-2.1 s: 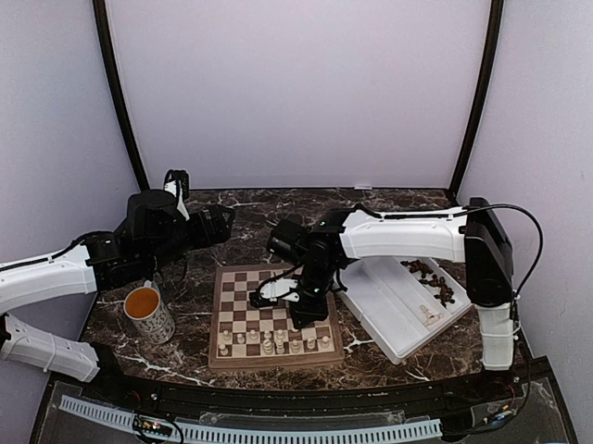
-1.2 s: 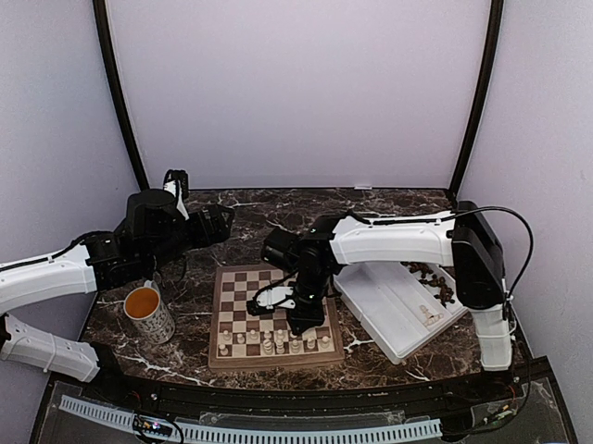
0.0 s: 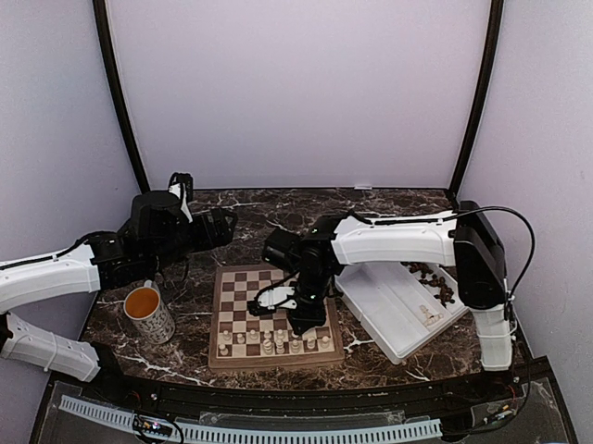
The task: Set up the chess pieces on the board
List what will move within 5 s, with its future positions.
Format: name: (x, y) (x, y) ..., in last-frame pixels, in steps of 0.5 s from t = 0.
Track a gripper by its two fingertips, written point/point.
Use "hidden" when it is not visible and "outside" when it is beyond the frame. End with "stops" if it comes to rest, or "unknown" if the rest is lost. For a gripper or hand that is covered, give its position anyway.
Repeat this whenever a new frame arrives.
white bishop: (433, 320) (433, 320) (433, 320) (433, 320) (433, 320) (433, 320) (433, 320) (433, 320) (433, 320) (414, 300) (400, 284)
white pawn: (423, 309) (423, 309) (423, 309) (423, 309) (423, 309) (423, 309) hidden hidden hidden (405, 277) hidden
robot's left gripper: (201, 224)/(236, 216) (203, 226)/(237, 218) (204, 227)/(238, 219) (206, 228)/(239, 220) (212, 225)/(246, 222) (271, 218)/(291, 222) (282, 218)/(301, 219) (283, 219)/(302, 219) (294, 225)/(313, 225) (346, 249)/(363, 250) (378, 266)/(393, 265)
robot's right gripper: (298, 333)/(298, 330) (299, 335)/(299, 329) (298, 334)/(298, 328) (297, 336)/(296, 328) (306, 312)/(306, 301) (415, 299)/(418, 292) (428, 313)/(431, 306) (425, 314)/(430, 307) (427, 317)/(430, 312) (413, 291)/(415, 287) (399, 275)/(401, 270)

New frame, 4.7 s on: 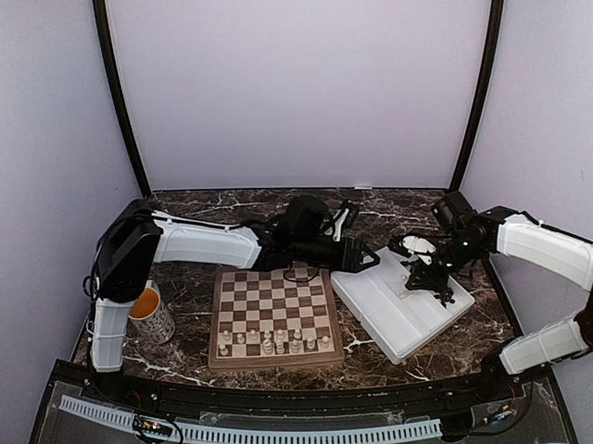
white bishop: (406, 292) (397, 279) (391, 270) (354, 259) (292, 275) (240, 328) (245, 347) (253, 349) stops
white pawn: (405, 277) hidden hidden hidden (384, 276) stops
robot's left gripper: (362, 261)/(378, 261) (382, 264)/(395, 263) (391, 265)/(394, 265) (373, 260)/(376, 261) (283, 256)/(286, 260) (236, 326)/(239, 330) (248, 337)/(251, 341) (252, 339)/(256, 344) (251, 341)/(257, 348) (240, 312)/(254, 331) (277, 256)/(297, 273)
robot's right gripper: (408, 286)/(410, 282) (397, 273)/(398, 269) (393, 275)/(395, 271) (407, 258)/(415, 239) (400, 270)/(410, 256) (400, 271)/(409, 257) (400, 274)/(410, 260) (400, 276)/(409, 262) (400, 276)/(409, 262) (406, 280)/(412, 267) (398, 266)/(398, 250)

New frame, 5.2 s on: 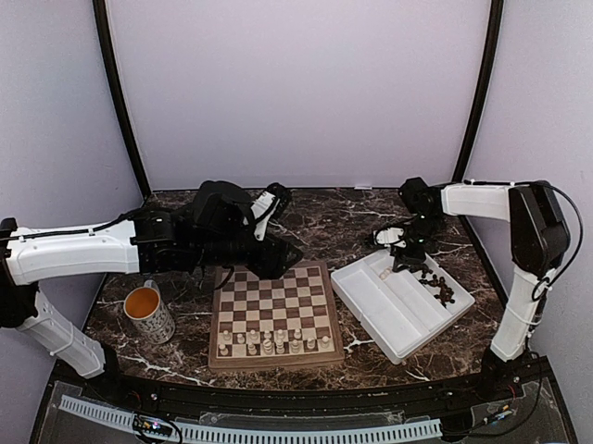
white pawn: (384, 276) (382, 272) (383, 274) (383, 274) (387, 273) (392, 268) (386, 254) (374, 255) (367, 266) (360, 270) (329, 285)
white knight: (388, 270) (386, 267) (386, 267) (386, 267) hidden (399, 265) hidden hidden hidden hidden hidden
robot's left gripper: (279, 242)/(301, 254) (275, 230)/(295, 239) (277, 233)/(297, 241) (276, 235)/(296, 243) (275, 237)/(295, 245) (281, 237)/(300, 245) (308, 246)/(324, 251) (350, 264)/(361, 267) (358, 262)/(364, 262) (360, 261)/(362, 261) (330, 265)/(333, 266)
robot's right gripper: (395, 271)/(393, 255) (390, 267)/(386, 251) (391, 269)/(386, 254) (391, 279)/(385, 263) (392, 279)/(387, 268) (397, 275)/(396, 270) (401, 252)/(401, 247) (374, 269)/(374, 264) (367, 275)/(367, 270) (366, 276)/(366, 271) (373, 297)/(374, 292)

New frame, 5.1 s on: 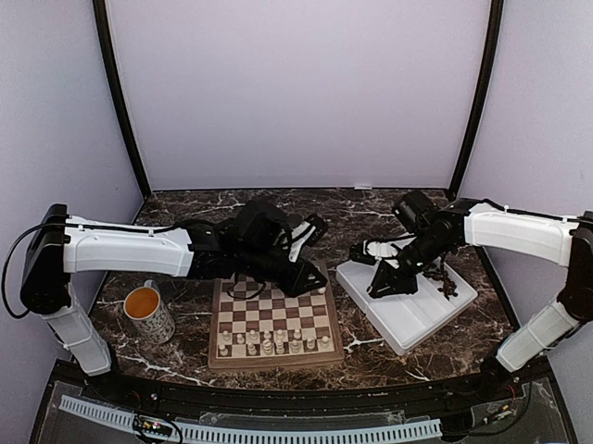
white pawn: (321, 290) (313, 326) (310, 333) stops
white knight: hidden hidden hidden hidden hidden (362, 268) (361, 203) (362, 188) stops
robot's left gripper: (322, 281)/(325, 283) (317, 319)/(319, 322) (313, 324)/(315, 327) (314, 328)/(316, 331) (310, 322)/(318, 332) (325, 278)/(337, 289) (323, 233)/(336, 242) (354, 207)/(363, 212) (361, 200)/(366, 202) (365, 196)/(369, 198) (365, 198)/(367, 199)
robot's right gripper: (373, 294)/(373, 289) (372, 291)/(372, 286) (372, 291)/(373, 286) (372, 291)/(373, 286) (373, 292)/(373, 286) (367, 278)/(367, 272) (360, 196)/(359, 195) (361, 184)/(359, 184) stops

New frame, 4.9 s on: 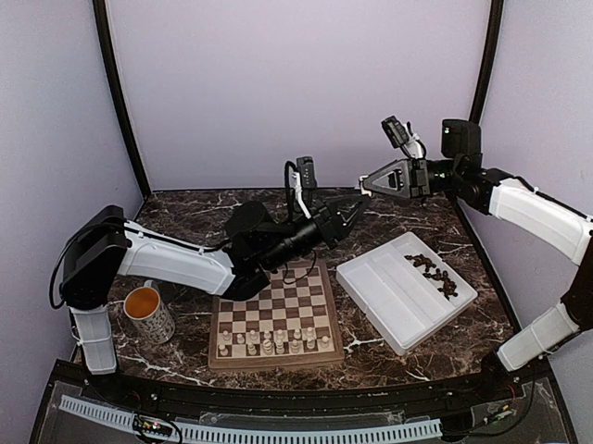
white knight: (365, 186) (364, 188) (349, 227) (333, 270) hidden hidden hidden (332, 272) (333, 262) (333, 259) (319, 265)
robot's left gripper: (365, 197)/(367, 198) (365, 199)/(367, 199) (337, 218)/(338, 219) (323, 286)/(324, 287) (323, 306)/(323, 307) (323, 306)/(323, 306) (325, 305)/(325, 305) (318, 284)/(322, 285) (323, 255)/(328, 254) (324, 256)/(329, 254) (330, 255)/(331, 255)
robot's right gripper: (364, 185)/(361, 185) (366, 186)/(361, 187) (389, 186)/(388, 178) (372, 262)/(367, 240) (349, 298)/(338, 275) (343, 302)/(338, 292) (341, 303)/(337, 294) (338, 283)/(337, 275) (337, 270)/(337, 263) (336, 269)/(336, 262) (337, 270)/(338, 257)

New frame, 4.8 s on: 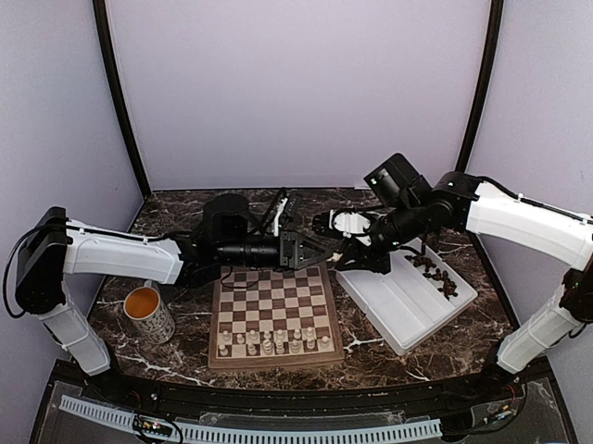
white knight: (335, 258) (285, 280) (247, 315) (237, 349) stops
robot's left gripper: (330, 255)/(331, 254) (295, 256)/(297, 257) (237, 331)/(239, 333) (234, 343)/(237, 346) (237, 344)/(239, 347) (237, 344)/(240, 347) (237, 340)/(242, 347) (237, 322)/(247, 332) (290, 245)/(309, 254) (317, 230)/(334, 233) (332, 224)/(348, 226)
robot's right gripper: (337, 267)/(337, 261) (366, 262)/(369, 244) (377, 261)/(382, 246) (376, 263)/(381, 248) (376, 263)/(381, 248) (376, 264)/(381, 248) (377, 263)/(381, 247) (391, 251)/(396, 238) (408, 273)/(412, 264) (424, 290)/(424, 276) (429, 306)/(426, 293)

